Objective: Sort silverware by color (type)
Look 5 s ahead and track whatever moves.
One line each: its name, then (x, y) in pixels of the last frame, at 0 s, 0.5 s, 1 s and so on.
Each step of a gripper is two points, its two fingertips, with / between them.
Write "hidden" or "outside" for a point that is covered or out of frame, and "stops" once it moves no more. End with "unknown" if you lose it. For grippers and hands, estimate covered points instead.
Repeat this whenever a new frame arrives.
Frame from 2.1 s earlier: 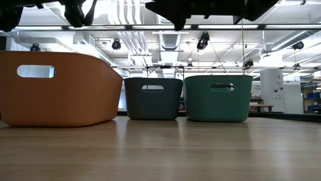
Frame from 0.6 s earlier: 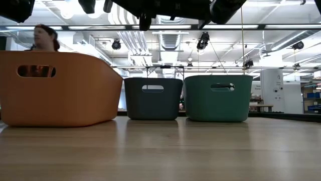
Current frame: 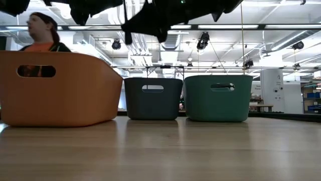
dark fork: (125, 10) (126, 15) (125, 15) (126, 15) (118, 20) (102, 27) (88, 52) (88, 62) hidden hidden hidden
robot's left gripper: outside (124, 2)/outside outside outside outside (107, 6)/(107, 6) (96, 41)/(96, 41) (97, 56)/(97, 56) (94, 70)/(94, 70) (92, 76)/(92, 76) (91, 77)/(91, 77)
robot's right gripper: (122, 27)/(122, 27) (124, 33)/(124, 33) (124, 32)/(124, 32) (124, 32)/(124, 33) (123, 29)/(126, 34) (127, 38)/(130, 42) stops

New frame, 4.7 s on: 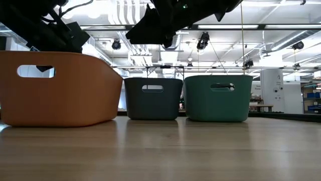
robot's left gripper: (92, 76)/(92, 76) (90, 77)/(90, 77) (90, 78)/(90, 78) (88, 79)/(92, 77) (98, 64)/(100, 64) (98, 72)/(98, 72) (92, 97)/(92, 97) (86, 112)/(86, 112) (83, 114)/(83, 114) (82, 113)/(82, 113) (78, 115)/(78, 115)
robot's right gripper: (128, 38)/(131, 42) (128, 39)/(131, 43) (128, 39)/(131, 43) (128, 39)/(131, 43) (130, 42)/(133, 46) (151, 33)/(152, 37) (161, 17)/(162, 23) (163, 25)/(164, 30) (162, 24)/(163, 29) (162, 25)/(163, 30) (163, 27)/(164, 31)

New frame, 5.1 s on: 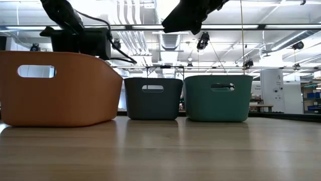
robot's left gripper: (76, 115)/(76, 115) (78, 111)/(78, 111) (96, 81)/(96, 81) (118, 36)/(118, 36) (118, 41)/(118, 41) (115, 38)/(115, 38) stops
robot's right gripper: (163, 26)/(164, 31) (162, 25)/(163, 30) (164, 32)/(167, 34) (160, 44)/(160, 44) (157, 67)/(157, 67) (152, 82)/(152, 82) (147, 98)/(147, 98) (149, 105)/(149, 105) (153, 109)/(153, 109) (155, 111)/(155, 111) (157, 112)/(157, 112)

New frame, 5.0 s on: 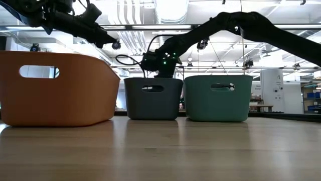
robot's right gripper: (157, 112)/(157, 112) (157, 106)/(157, 106) (160, 103)/(160, 103) (164, 80)/(164, 80) (176, 71)/(176, 71) (202, 92)/(202, 92) (204, 105)/(204, 105) (207, 110)/(207, 110) (210, 110)/(210, 110) (213, 106)/(213, 106) (215, 108)/(215, 108)

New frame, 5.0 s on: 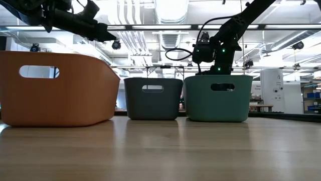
robot's right gripper: (215, 108)/(215, 108) (214, 107)/(214, 107) (214, 99)/(214, 99) (217, 103)/(217, 103) (216, 109)/(216, 109) (215, 109)/(215, 109) (214, 115)/(214, 115) (203, 107)/(203, 107) (207, 111)/(207, 111) (207, 108)/(207, 108) (199, 85)/(199, 85)

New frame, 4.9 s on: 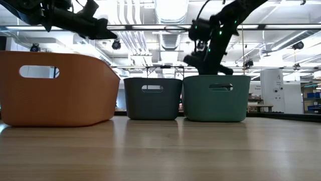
robot's left gripper: (116, 37)/(116, 37) (117, 13)/(117, 13) outside outside (75, 10)/(75, 10) (79, 27)/(79, 27) (81, 43)/(81, 43) (84, 53)/(84, 53) (85, 60)/(85, 60) stops
robot's right gripper: (200, 90)/(200, 90) (188, 67)/(188, 67) (196, 49)/(196, 49) (215, 36)/(215, 36) (247, 14)/(247, 14) (266, 25)/(266, 25) (261, 50)/(261, 50) (260, 52)/(260, 52) (259, 48)/(259, 48) stops

